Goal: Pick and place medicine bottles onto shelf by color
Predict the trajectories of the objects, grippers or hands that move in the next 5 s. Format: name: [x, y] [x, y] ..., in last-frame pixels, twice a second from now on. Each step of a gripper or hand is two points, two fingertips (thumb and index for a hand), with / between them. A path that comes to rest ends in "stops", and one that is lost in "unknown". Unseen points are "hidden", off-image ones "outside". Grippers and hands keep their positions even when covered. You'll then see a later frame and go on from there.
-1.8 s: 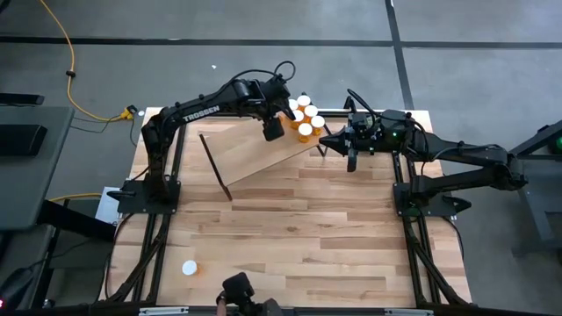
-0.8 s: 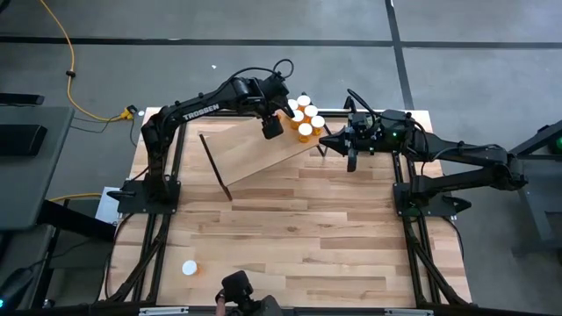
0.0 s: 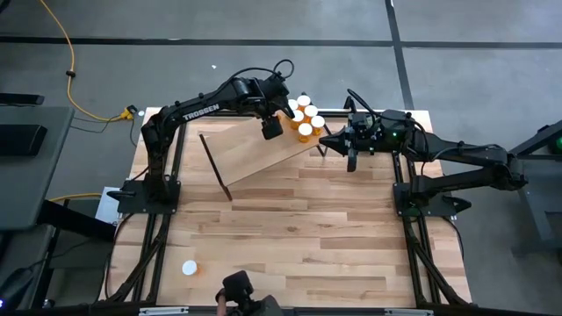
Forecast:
human hand: [237, 310]/[222, 295] [237, 310]/[222, 295] [230, 314]/[212, 305] outside outside outside outside outside outside outside outside
robot's left gripper: [270, 108]/[274, 120] [271, 108]/[276, 121] [266, 107]/[272, 121] [260, 132]/[267, 145] [239, 158]/[242, 173] [239, 158]/[242, 174] [239, 153]/[242, 170] [229, 193]/[227, 209] [189, 250]/[185, 266] [190, 255]/[188, 274] [192, 258]/[190, 278]
robot's right gripper: [319, 141]/[319, 141] [319, 141]/[319, 141] [319, 141]/[319, 141] [319, 141]/[319, 141] [319, 142]/[319, 142] [318, 143]/[318, 143] [319, 162]/[319, 162] stops

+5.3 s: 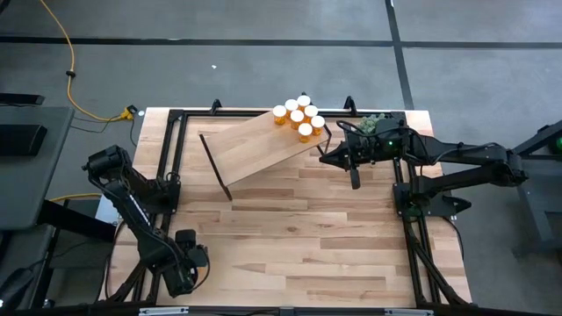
orange medicine bottle with white cap: [191, 268] [194, 271] [210, 224] hidden hidden [299, 133] [299, 131] [298, 130] [293, 130] [289, 131] [286, 131]
robot's left gripper: [195, 256]/[193, 276] [193, 261]/[191, 273] [212, 218]/[208, 232] [251, 147]/[253, 160] [281, 130]/[284, 141] [287, 127]/[291, 138] [287, 124]/[291, 135] [286, 122]/[291, 135] [285, 121]/[292, 136] [282, 115]/[289, 131] [272, 100]/[280, 118]

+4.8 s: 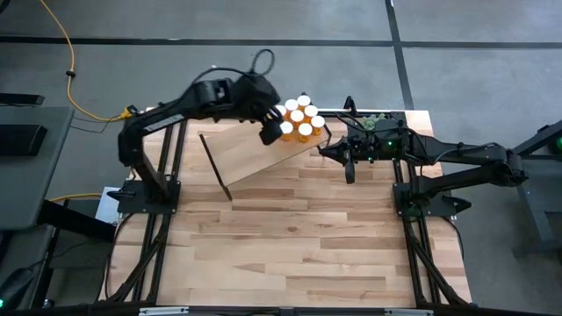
robot's left gripper: [275, 106]/[283, 122] [263, 98]/[269, 118] [239, 102]/[241, 123] [216, 121]/[213, 142] [193, 135]/[184, 156] [194, 136]/[186, 156] [202, 141]/[194, 159] [202, 139]/[196, 158] [208, 155]/[206, 163] [209, 170]/[209, 170] [198, 171]/[198, 171]
robot's right gripper: [319, 152]/[319, 152] [319, 152]/[319, 152] [319, 153]/[319, 153] [321, 156]/[321, 156] [321, 156]/[321, 156] [321, 159]/[321, 159] [331, 170]/[331, 170] [350, 180]/[350, 180] stops

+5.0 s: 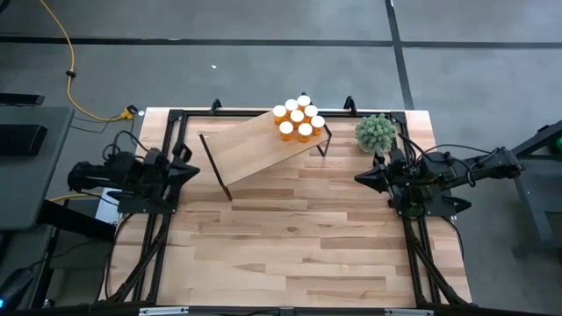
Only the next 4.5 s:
robot's left gripper: [198, 171]/[198, 171] [213, 179]/[213, 179] [222, 185]/[222, 185] stops
robot's right gripper: [353, 179]/[353, 179] [353, 180]/[353, 180] [353, 180]/[353, 180] [353, 180]/[353, 180] [370, 183]/[370, 183] [353, 189]/[353, 189] stops

